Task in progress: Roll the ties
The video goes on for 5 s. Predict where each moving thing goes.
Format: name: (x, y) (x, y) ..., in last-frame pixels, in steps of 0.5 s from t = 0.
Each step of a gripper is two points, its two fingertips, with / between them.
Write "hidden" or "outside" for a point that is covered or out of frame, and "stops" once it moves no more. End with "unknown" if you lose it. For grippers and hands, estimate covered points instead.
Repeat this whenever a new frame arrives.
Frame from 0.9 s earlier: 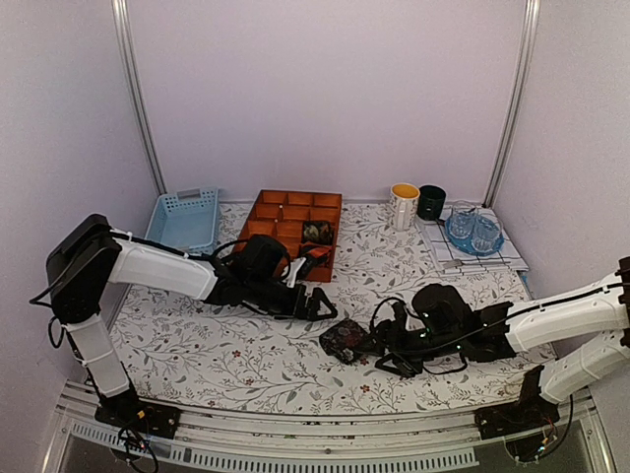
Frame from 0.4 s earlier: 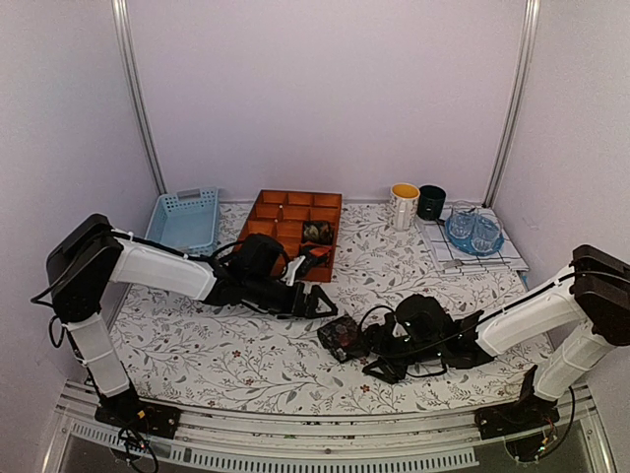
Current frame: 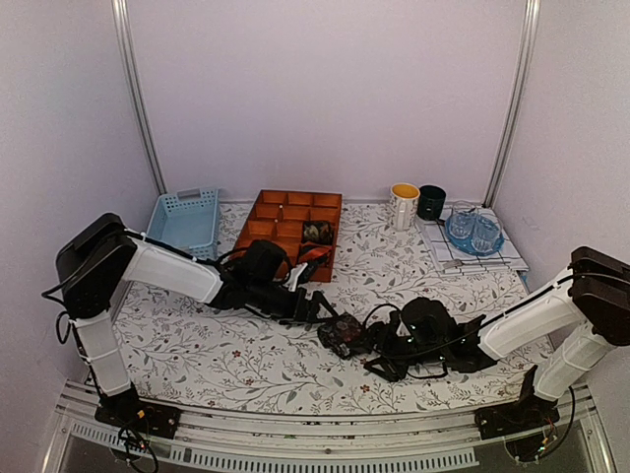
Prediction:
dark floral rolled tie: (343, 335) (340, 332) (338, 332) (336, 329) (335, 329) (333, 328) (331, 329) (328, 329) (304, 298) (260, 244) (267, 248)
robot's left gripper: (313, 319)/(336, 317) (318, 323)/(340, 320) (323, 326)/(342, 320) (316, 324)/(336, 316) (315, 324)/(334, 315) (315, 327)/(333, 318) (320, 331)/(334, 322) (325, 331)/(331, 327) (303, 299)/(309, 295) (255, 238)/(261, 234) (262, 244)/(269, 241)
robot's right gripper: (348, 344)/(365, 364) (353, 337)/(365, 353) (351, 340)/(364, 356) (361, 320)/(377, 338) (353, 324)/(368, 339) (353, 332)/(365, 343) (350, 332)/(361, 343) (349, 333)/(360, 344) (356, 296)/(368, 309) (373, 292)/(387, 302) (382, 294)/(396, 302)

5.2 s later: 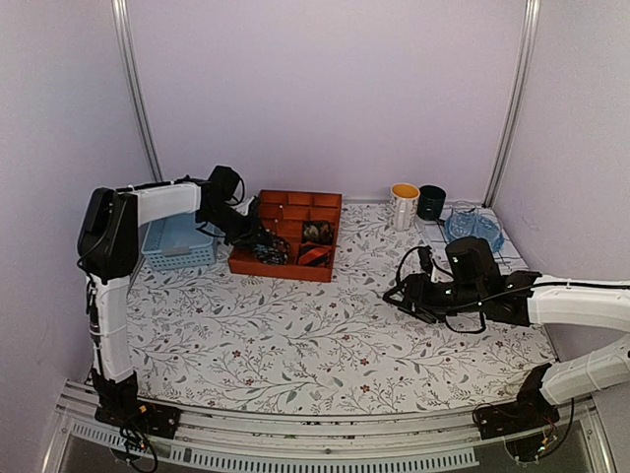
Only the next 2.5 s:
robot's left gripper: (264, 247)/(271, 244) (271, 249)/(277, 246) (275, 253)/(294, 249) (262, 224)/(292, 217) (177, 208)/(213, 199) (135, 263)/(171, 258)
robot's right gripper: (384, 297)/(398, 306) (386, 300)/(400, 308) (387, 300)/(401, 309) (391, 294)/(410, 304) (428, 231)/(461, 249) (474, 252)/(511, 260)

